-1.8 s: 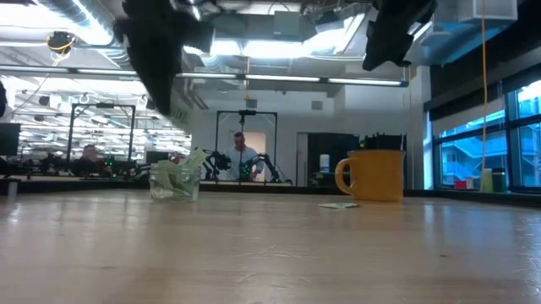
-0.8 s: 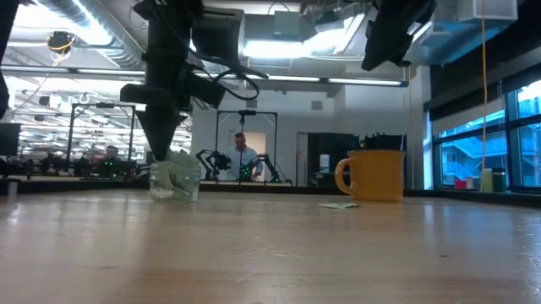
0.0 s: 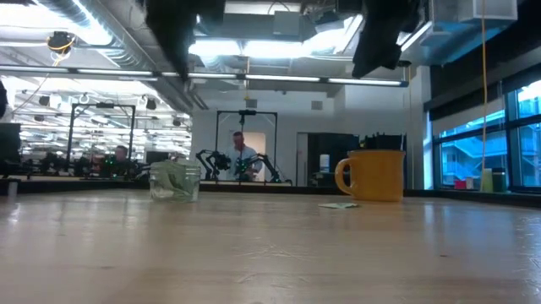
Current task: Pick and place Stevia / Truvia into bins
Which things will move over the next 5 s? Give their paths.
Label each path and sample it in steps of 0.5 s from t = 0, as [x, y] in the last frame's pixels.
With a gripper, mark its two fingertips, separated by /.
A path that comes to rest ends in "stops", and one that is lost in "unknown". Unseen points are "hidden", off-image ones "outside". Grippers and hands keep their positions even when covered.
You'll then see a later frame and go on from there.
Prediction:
pale green sweetener packet: [339, 205] [339, 205] [339, 205] [335, 205] [343, 210] [347, 212] [349, 212] [353, 211] [357, 209] [357, 209] [343, 196]
robot's left gripper: [183, 84]/[182, 82] [227, 29]/[227, 22] [248, 40]/[250, 32] [250, 37]/[252, 29] [268, 131]/[267, 132] [324, 169]/[324, 181] [326, 181]/[321, 199] [319, 197]/[310, 213] [347, 213]/[337, 233] [343, 216]/[338, 225] [333, 215]/[333, 216]
robot's right gripper: [358, 64]/[357, 76] [342, 125]/[337, 129] [343, 181]/[343, 184] [342, 216]/[342, 216] [358, 223]/[358, 223] [360, 222]/[360, 222] [360, 220]/[360, 220] [356, 217]/[356, 217] [358, 218]/[358, 218] [359, 218]/[359, 218] [349, 209]/[350, 213]

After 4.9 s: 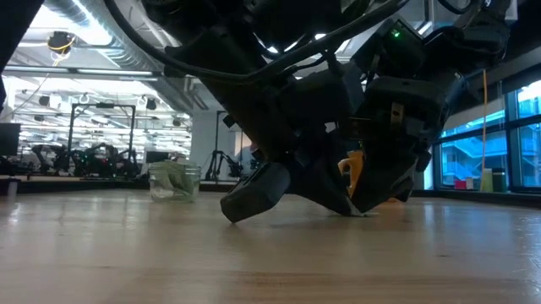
pale green sweetener packet: [356, 209] [293, 142] [231, 75] [179, 106] [180, 143] [172, 176] stops
robot's left gripper: [336, 217]/[335, 218] [303, 195]/[303, 195] [242, 49]/[242, 49] [175, 101]/[174, 101] [182, 131]/[182, 131] [173, 172]/[172, 172] [177, 162]/[173, 163] [188, 102]/[187, 100] [181, 28]/[180, 23] [151, 27]/[150, 24] [131, 26]/[130, 24]
robot's right gripper: [352, 214]/[352, 216] [347, 146]/[348, 160] [340, 98]/[339, 115] [340, 98]/[339, 115] [337, 101]/[337, 116] [336, 102]/[336, 117] [337, 103]/[337, 119] [343, 96]/[343, 112] [373, 40]/[369, 59] [412, 27]/[403, 48] [433, 24]/[421, 45]

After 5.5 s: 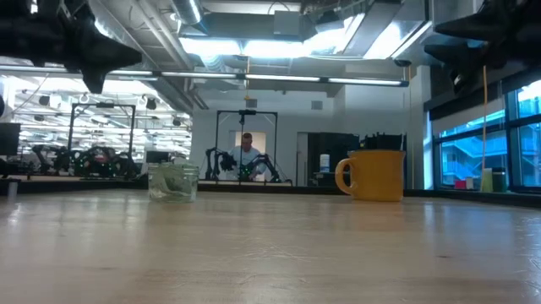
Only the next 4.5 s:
robot's left gripper: [142, 58]/[141, 57] [146, 79]/[146, 77] [147, 83]/[147, 82] stops
robot's right gripper: [436, 30]/[425, 48] [434, 40]/[424, 58] [431, 46]/[422, 63] [422, 68]/[415, 83] stops

